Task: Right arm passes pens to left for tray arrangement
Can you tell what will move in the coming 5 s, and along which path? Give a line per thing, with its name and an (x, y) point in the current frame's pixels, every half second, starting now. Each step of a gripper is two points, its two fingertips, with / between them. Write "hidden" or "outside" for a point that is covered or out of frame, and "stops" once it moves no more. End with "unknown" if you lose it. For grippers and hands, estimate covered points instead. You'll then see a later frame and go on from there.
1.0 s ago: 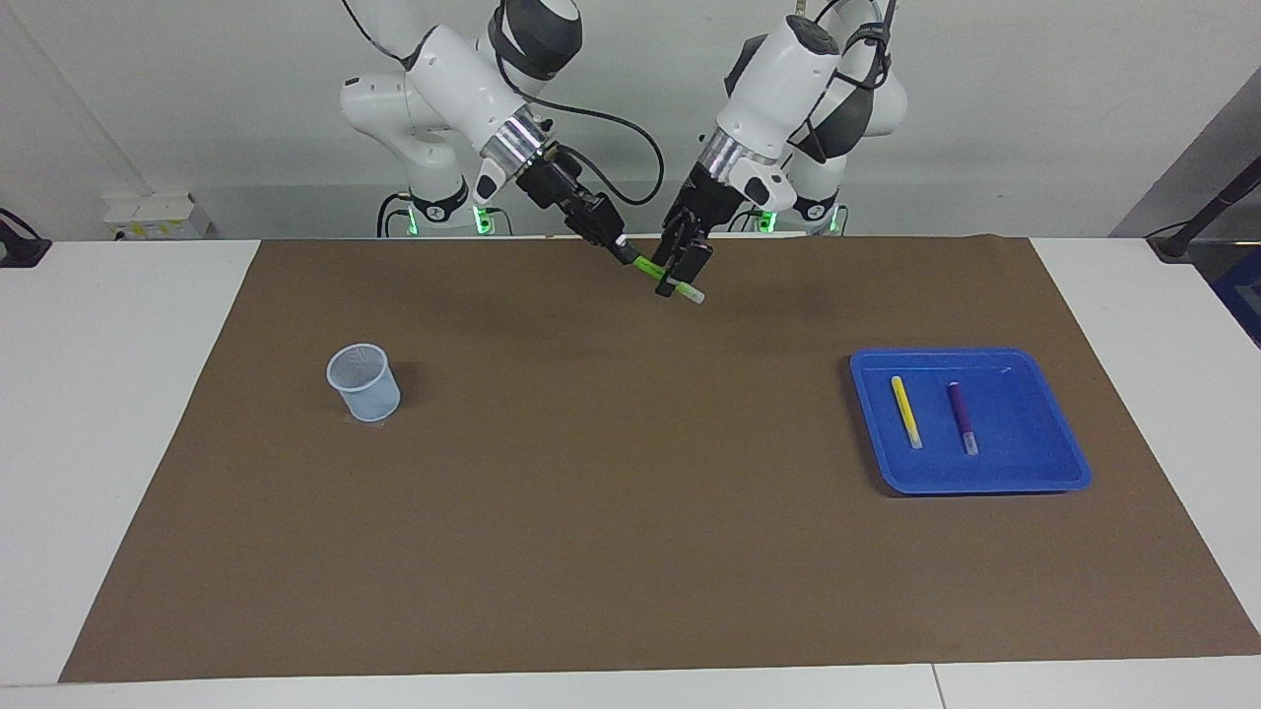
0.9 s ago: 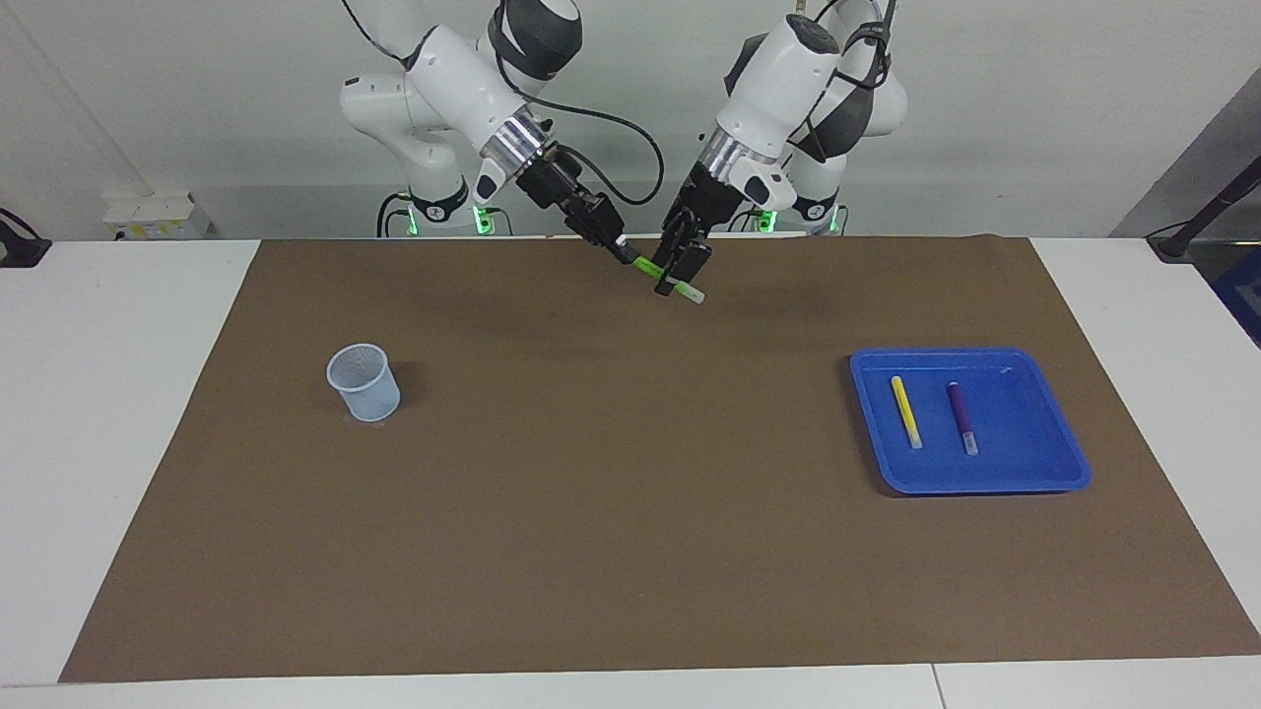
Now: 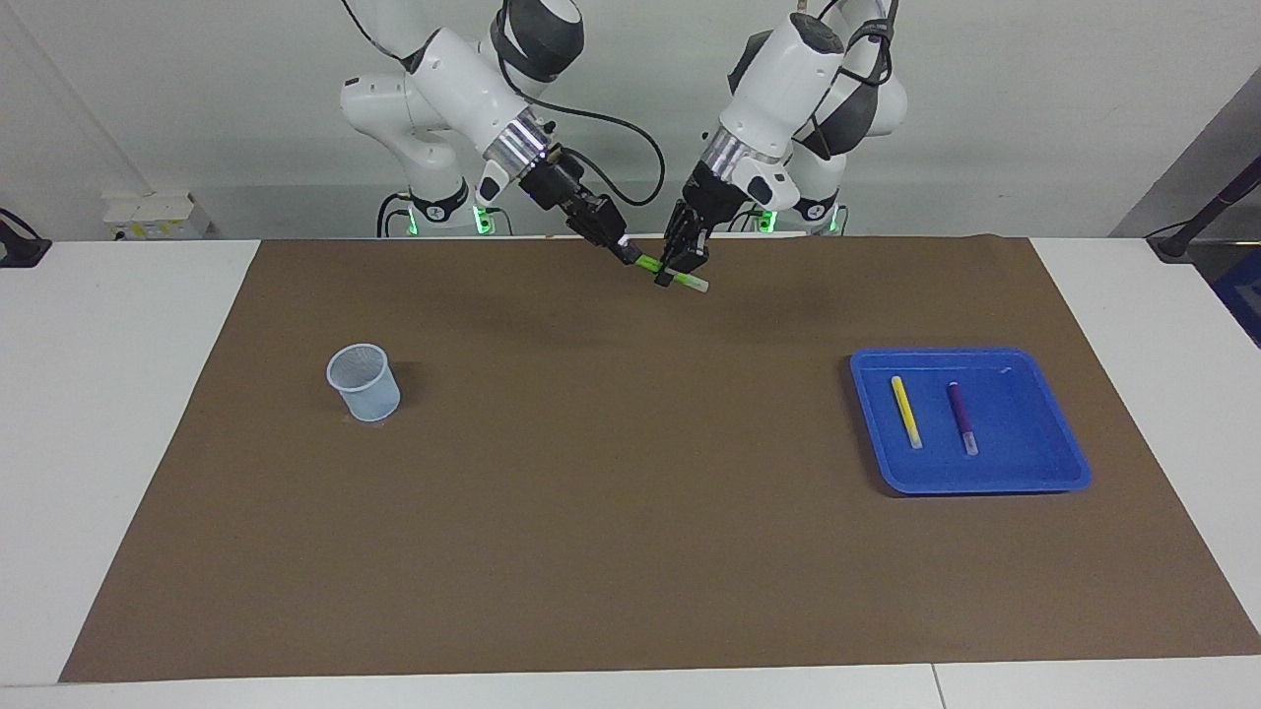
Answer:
green pen: (672, 274) (679, 268) (758, 270) (864, 273) (916, 301) (967, 328) (1007, 356) (1008, 386) (1009, 408) stops
robot's left gripper: (660, 283)/(659, 276) (664, 278)/(664, 271) (752, 280)/(756, 274) (862, 279)/(870, 275) (958, 275)/(968, 274) (990, 308)/(1001, 307) (998, 350)/(1008, 350) (994, 385)/(1004, 384) (998, 410)/(1008, 409) (999, 416)/(1019, 416) (989, 412)/(1042, 411)
robot's right gripper: (633, 259)/(637, 258) (619, 257)/(636, 253) (575, 273)/(607, 262) (493, 299)/(542, 284) (391, 314)/(451, 299) (310, 343)/(376, 322) (351, 315)/(414, 297) (350, 299)/(414, 285) (340, 286)/(406, 274) (345, 299)/(410, 287) (336, 291)/(401, 279)

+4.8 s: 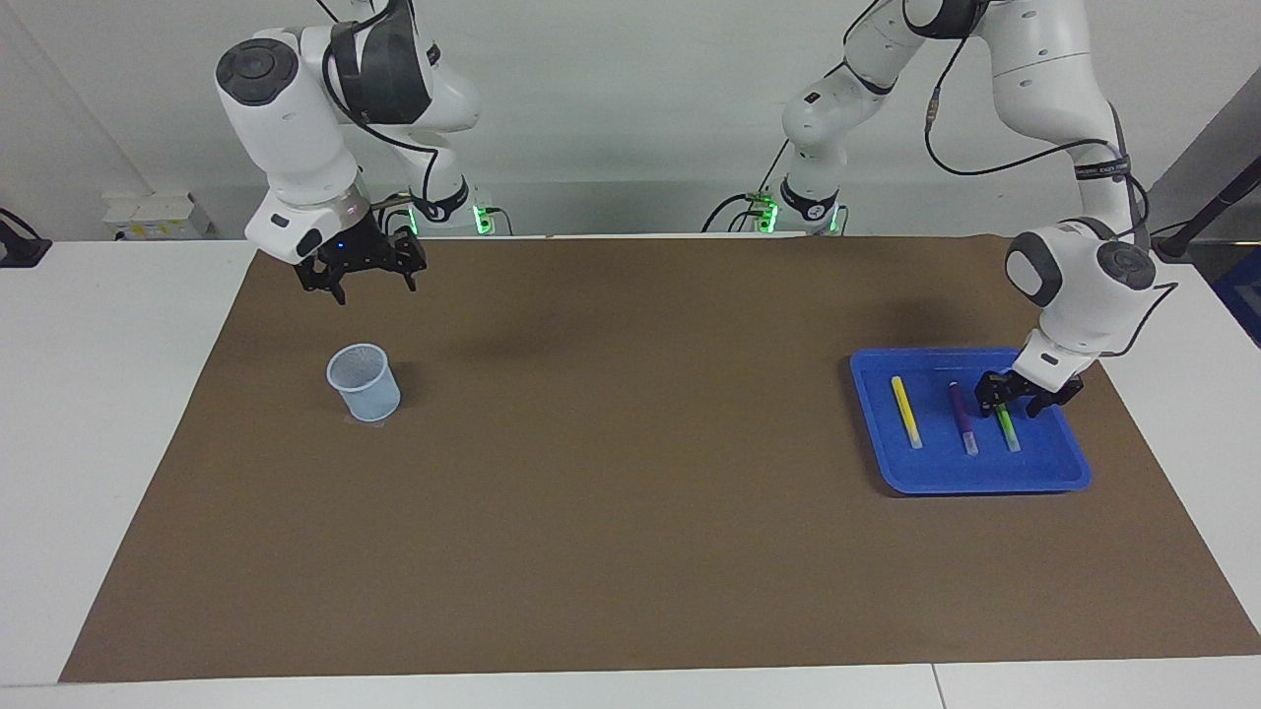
robot's left gripper: (989, 414)/(1031, 413) (1008, 406)/(1063, 404) (1009, 382)/(1068, 374) (988, 332)/(1050, 320) (960, 267)/(1027, 257) (985, 218)/(1048, 209) (985, 226)/(1049, 222) (959, 247)/(1022, 241) stops
robot's right gripper: (344, 298)/(409, 285) (332, 283)/(398, 271) (327, 266)/(394, 254) (327, 266)/(395, 254) (317, 273)/(386, 261) stops

